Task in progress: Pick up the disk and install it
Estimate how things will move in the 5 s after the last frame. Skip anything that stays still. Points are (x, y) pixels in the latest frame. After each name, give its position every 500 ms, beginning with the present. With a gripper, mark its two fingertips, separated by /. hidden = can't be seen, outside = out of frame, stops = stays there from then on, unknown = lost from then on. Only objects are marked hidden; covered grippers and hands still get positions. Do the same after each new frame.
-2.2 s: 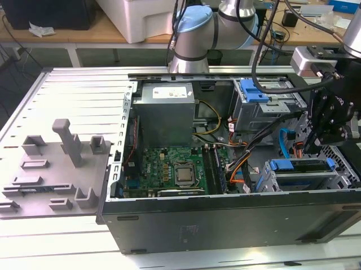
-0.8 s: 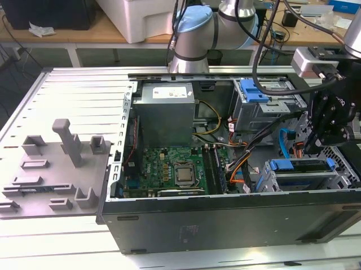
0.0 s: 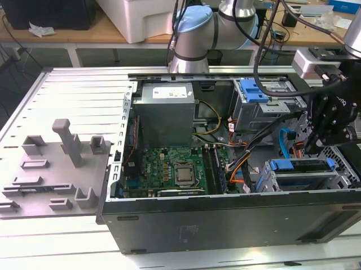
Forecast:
gripper: (312, 148)/(313, 150) (312, 149)/(314, 152) (313, 150)/(315, 153) (313, 150)/(315, 153) (313, 151)/(315, 153) (314, 152)/(316, 155) stops

